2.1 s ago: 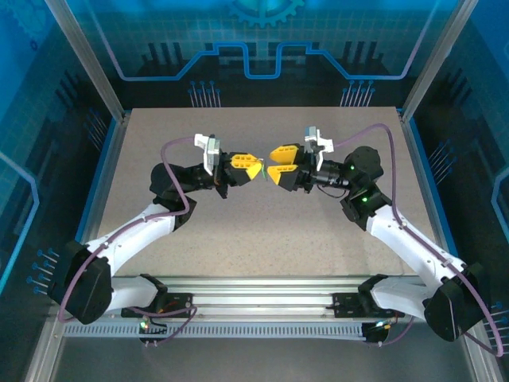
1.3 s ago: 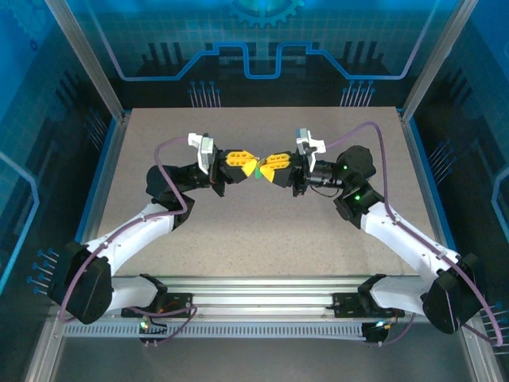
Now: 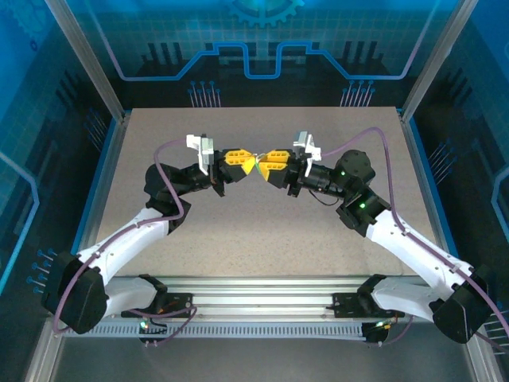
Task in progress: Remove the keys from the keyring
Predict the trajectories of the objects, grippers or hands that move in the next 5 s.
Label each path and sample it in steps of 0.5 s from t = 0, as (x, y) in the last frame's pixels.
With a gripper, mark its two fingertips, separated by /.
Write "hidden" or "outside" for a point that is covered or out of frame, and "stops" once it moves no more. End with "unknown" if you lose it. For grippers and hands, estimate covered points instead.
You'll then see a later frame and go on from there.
keyring with green tag: (258, 166) (256, 167) (256, 168) (254, 169) (255, 168) (256, 167) (257, 166) (258, 166) (251, 170) stops
robot's left gripper: (255, 158)/(255, 159) (255, 159)/(255, 160) (255, 158)/(255, 159) (254, 159)/(254, 160) (253, 159)/(253, 159) (255, 161)/(255, 162) (258, 171)/(258, 172) (251, 168)/(255, 181) (250, 160)/(258, 177) (255, 161)/(259, 173) (259, 166)/(259, 168)
robot's right gripper: (261, 164)/(262, 159) (259, 164)/(261, 158) (262, 161)/(263, 160) (261, 163)/(261, 163) (258, 164)/(258, 164) (261, 159)/(261, 159) (260, 160)/(260, 160) (259, 157)/(259, 157) (254, 164)/(254, 164) stops

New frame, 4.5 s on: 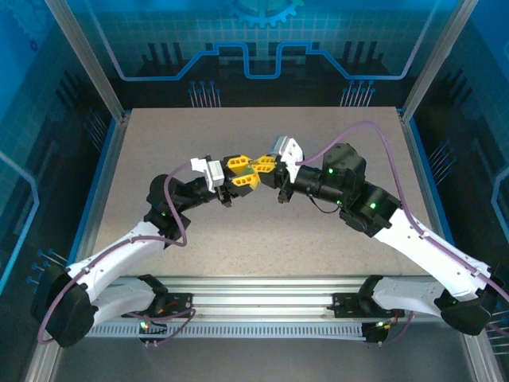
small metal key: (256, 163) (258, 164) (263, 166) (264, 170) (264, 171) (265, 172) (262, 169) (261, 169) (263, 170) stops
robot's left gripper: (255, 161)/(260, 173) (259, 166)/(259, 168) (258, 166)/(258, 167) (259, 163)/(259, 164) (261, 165)/(261, 165) (261, 165)/(261, 166) (261, 163)/(261, 164) (263, 167)/(263, 168) (263, 167)/(263, 167) (266, 172)/(266, 173) (268, 175)/(268, 176)
robot's right gripper: (254, 166)/(254, 166) (256, 166)/(256, 166) (262, 168)/(262, 168) (263, 170)/(263, 170) (266, 171)/(266, 171) (265, 171)/(265, 171) (263, 166)/(263, 166) (260, 169)/(260, 169) (259, 164)/(259, 164) (263, 165)/(263, 165) (265, 169)/(265, 169)

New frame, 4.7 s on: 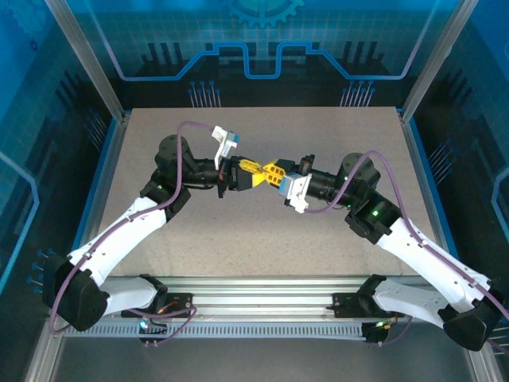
keyring with green tag: (255, 169) (256, 167) (256, 165) (257, 166) (257, 169) (258, 170) (256, 167) (254, 166) (254, 162) (257, 158) (260, 154)
small metal key: (266, 171) (267, 169) (267, 167) (266, 166) (267, 169) (268, 173) (268, 171) (266, 170) (266, 165) (270, 161) (274, 156)
robot's left gripper: (267, 175)/(267, 176) (268, 174)/(268, 174) (269, 172)/(268, 173) (270, 172)/(268, 178) (270, 179)/(270, 180) (272, 179)/(272, 180) (272, 176)/(271, 177) (268, 174)/(268, 175) (264, 167)/(263, 171) (263, 165)/(261, 173) (259, 167)/(258, 178)
robot's right gripper: (263, 169)/(263, 169) (265, 168)/(265, 168) (264, 164)/(264, 164) (263, 163)/(263, 163) (264, 165)/(264, 165) (268, 168)/(268, 168) (268, 167)/(268, 167) (264, 166)/(264, 166) (266, 160)/(266, 160) (270, 156)/(270, 156) (273, 151)/(273, 151)

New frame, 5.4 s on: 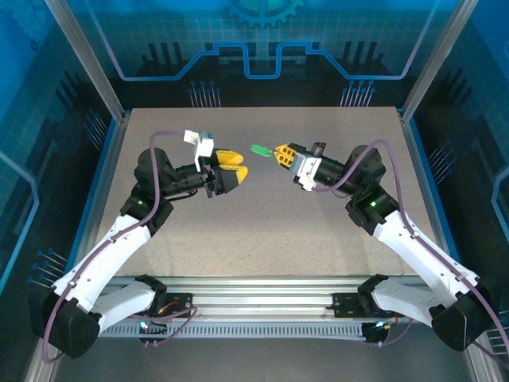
keyring with green tag: (262, 150) (259, 153) (256, 155) (257, 154) (257, 154) (258, 153) (257, 149) (254, 146) (253, 146) (249, 155) (252, 168)
small metal key: (277, 152) (274, 153) (272, 154) (271, 152) (270, 151) (271, 150) (269, 148) (266, 146) (265, 148) (261, 157) (263, 160)
robot's left gripper: (242, 157)/(247, 168) (242, 125)/(244, 134) (253, 139)/(250, 146) (259, 147)/(256, 153) (262, 151)/(258, 155) (263, 153)/(262, 154) (261, 144)/(261, 145) (256, 142)/(256, 143) (256, 142)/(256, 142) (249, 132)/(246, 135) (244, 138)/(242, 143)
robot's right gripper: (277, 149)/(277, 149) (276, 155)/(276, 155) (270, 152)/(270, 152) (269, 151)/(269, 151) (268, 151)/(268, 151) (268, 150)/(268, 150) (266, 145)/(266, 145) (263, 144)/(263, 144) (264, 143)/(264, 143) (259, 154)/(259, 154) (263, 156)/(263, 156)

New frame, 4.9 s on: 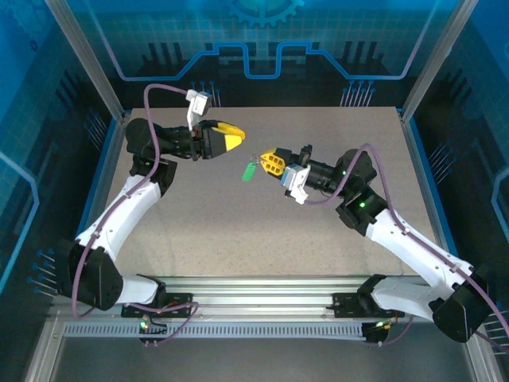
keyring with green tag: (251, 169) (256, 166) (252, 168) (253, 162) (253, 157) (247, 157) (255, 153) (265, 148) (258, 154) (255, 158) (256, 160)
small metal key: (263, 160) (264, 162) (263, 162) (263, 158) (262, 154) (258, 154) (262, 151) (273, 144) (268, 146) (267, 150) (266, 152)
robot's left gripper: (244, 134)/(241, 138) (254, 153)/(251, 159) (255, 156)/(252, 160) (254, 156)/(254, 156) (254, 146)/(254, 146) (252, 141)/(252, 142) (240, 133)/(240, 137) (235, 137)/(237, 142) (237, 139)/(238, 144) (250, 146)/(249, 151) (255, 146)/(254, 152)
robot's right gripper: (262, 157)/(262, 157) (262, 158)/(262, 158) (261, 159)/(261, 159) (262, 157)/(262, 157) (261, 150)/(261, 150) (256, 150)/(256, 150) (264, 149)/(264, 149) (271, 143)/(271, 143) (266, 148)/(266, 148) (265, 152)/(265, 152) (264, 154)/(264, 154)

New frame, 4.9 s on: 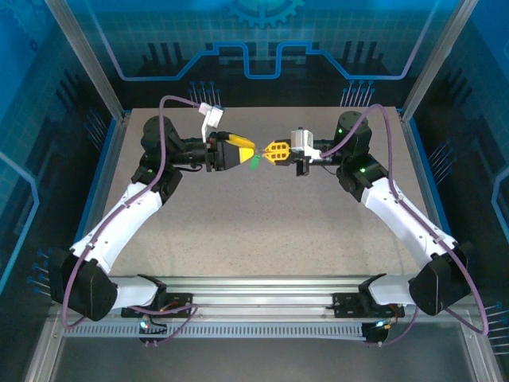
keyring with green tag: (255, 160) (257, 158) (256, 158) (255, 157) (255, 152) (247, 153) (232, 178) (224, 195) (220, 207) (222, 215) (222, 215)
small metal key: (266, 152) (266, 152) (265, 152) (261, 154) (255, 158) (261, 169) (272, 172) (279, 180) (284, 189) (296, 191) (301, 205)
robot's left gripper: (254, 146)/(253, 151) (258, 149)/(258, 151) (258, 148)/(258, 148) (257, 141)/(257, 141) (255, 139)/(256, 139) (245, 140)/(245, 140) (228, 165)/(228, 165) (217, 192)/(218, 192) (212, 199)/(217, 197) (205, 186)/(214, 183) (204, 190)/(215, 187)
robot's right gripper: (265, 153)/(265, 153) (263, 154)/(263, 154) (263, 153)/(263, 153) (260, 151)/(260, 151) (254, 154)/(254, 154) (260, 167)/(260, 167) (272, 174)/(272, 174) (281, 187)/(281, 187) (285, 191)/(285, 191) (297, 193)/(297, 193) (299, 202)/(306, 203)

